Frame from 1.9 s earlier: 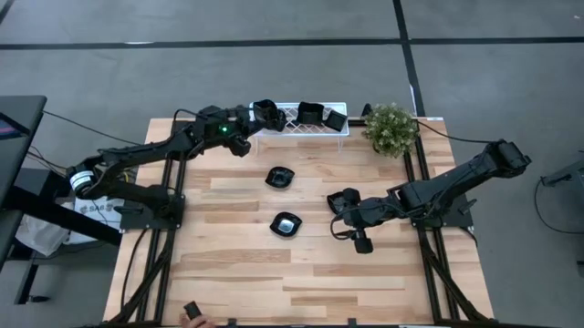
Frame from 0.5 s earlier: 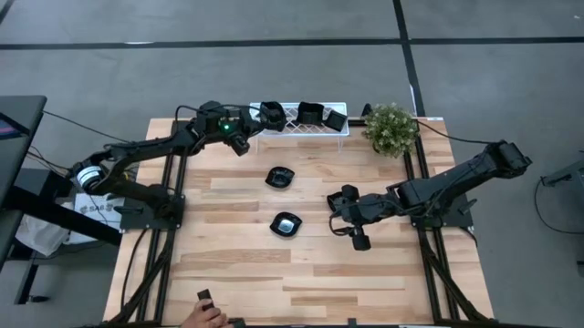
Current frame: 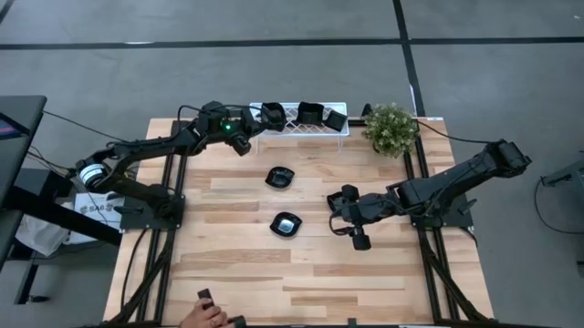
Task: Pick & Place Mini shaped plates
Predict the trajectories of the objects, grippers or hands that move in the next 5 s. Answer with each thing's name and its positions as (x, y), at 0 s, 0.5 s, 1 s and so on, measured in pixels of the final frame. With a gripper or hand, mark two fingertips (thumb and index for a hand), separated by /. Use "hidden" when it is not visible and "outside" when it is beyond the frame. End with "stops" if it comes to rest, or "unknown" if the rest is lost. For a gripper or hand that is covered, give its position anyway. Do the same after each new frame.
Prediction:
human hand: (201, 302)/(219, 309) (200, 301)/(217, 308) (180, 311)/(193, 309) outside outside outside outside outside outside outside outside
robot's left gripper: (264, 127)/(264, 128) (264, 124)/(263, 126) (255, 109)/(255, 113) (254, 130)/(256, 136) (266, 179)/(265, 185) (273, 208)/(271, 214) stops
robot's right gripper: (333, 232)/(331, 219) (332, 229)/(330, 216) (331, 237)/(328, 225) (325, 248)/(322, 236) (304, 231)/(305, 222) (329, 205)/(329, 199) (344, 195)/(345, 191) (350, 199)/(352, 195) (347, 192)/(349, 188) stops

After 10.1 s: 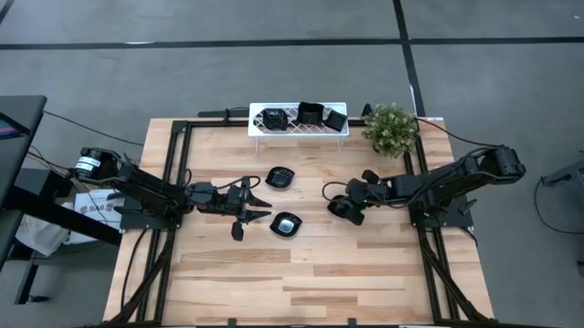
small black square plate: (341, 206) (332, 200) (322, 190) (306, 173) (302, 160) (284, 166) (278, 168) (281, 154) (280, 150) (277, 150) (274, 152)
robot's left gripper: (271, 206)/(270, 212) (271, 206)/(270, 212) (271, 207)/(270, 213) (267, 184)/(269, 189) (267, 182)/(268, 187) (267, 183)/(268, 187) (266, 182)/(268, 186) (260, 165)/(263, 169) (261, 159)/(263, 162) stops
robot's right gripper: (347, 198)/(347, 198) (339, 190)/(339, 190) (330, 182)/(330, 182) (316, 166)/(316, 166) (312, 152)/(312, 152) (293, 159)/(293, 159) (287, 160)/(287, 160) (291, 149)/(291, 149) (296, 143)/(296, 143) (287, 146)/(287, 145) (286, 147)/(286, 147)

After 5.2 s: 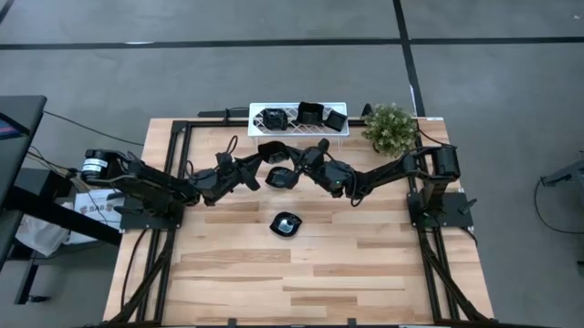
small black square plate: (273, 152) (273, 153) (273, 154) (272, 157) (272, 159) (271, 154) (266, 145) (259, 132) (263, 118) (269, 112) (272, 112)
robot's left gripper: (259, 156)/(262, 158) (262, 155)/(265, 157) (263, 155)/(264, 157) (263, 155)/(263, 156) (264, 156)/(264, 156) (262, 152)/(262, 153) (258, 144)/(258, 144) (246, 132)/(246, 132) (253, 114)/(253, 114) (260, 108)/(260, 108) (263, 113)/(263, 113)
robot's right gripper: (286, 147)/(286, 147) (285, 148)/(285, 148) (285, 149)/(285, 149) (285, 150)/(285, 150) (280, 157)/(284, 153) (281, 160)/(287, 152) (289, 157)/(296, 150) (295, 167)/(296, 165) (302, 179)/(302, 179) stops

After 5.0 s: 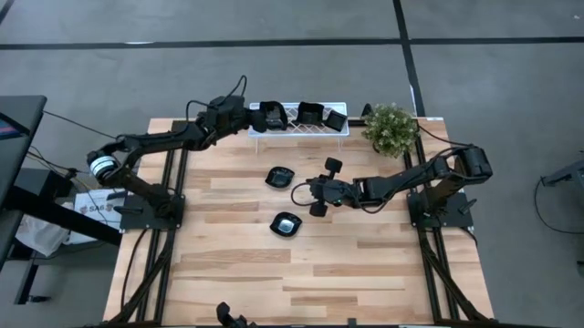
robot's left gripper: (263, 113)/(263, 113) (262, 113)/(263, 113) (263, 112)/(266, 114) (262, 112)/(267, 115) (263, 112)/(268, 117) (261, 112)/(268, 119) (263, 173)/(264, 182) (259, 177)/(261, 186) (267, 178)/(269, 186) stops
robot's right gripper: (306, 181)/(306, 180) (306, 181)/(306, 181) (306, 181)/(306, 181) (306, 181)/(306, 181) (306, 181)/(306, 181) (308, 180)/(308, 180) (303, 211)/(303, 211) (299, 207)/(300, 201) (306, 207)/(306, 201) (311, 210)/(311, 204) (311, 210)/(311, 204)

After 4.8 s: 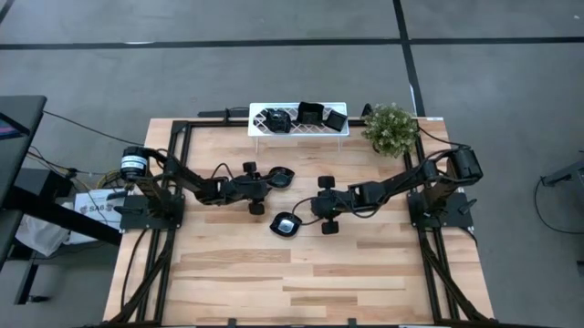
small black square plate: (280, 178) (278, 175) (276, 173) (279, 167) (278, 143) (276, 119) (278, 115) (279, 119) stops
robot's left gripper: (269, 179)/(270, 187) (270, 184)/(271, 186) (270, 185)/(270, 185) (273, 181)/(273, 182) (272, 134)/(273, 134) (277, 127)/(277, 127) (277, 128)/(277, 129) (275, 127)/(279, 131) (256, 137)/(260, 141) (238, 156)/(241, 161) (235, 165)/(238, 169)
robot's right gripper: (311, 210)/(311, 204) (311, 210)/(311, 204) (311, 210)/(311, 204) (311, 210)/(311, 204) (308, 209)/(308, 204) (310, 209)/(310, 204) (310, 209)/(310, 204) (310, 209)/(310, 204) (307, 206)/(307, 200) (300, 173)/(302, 168) (286, 144)/(286, 144)

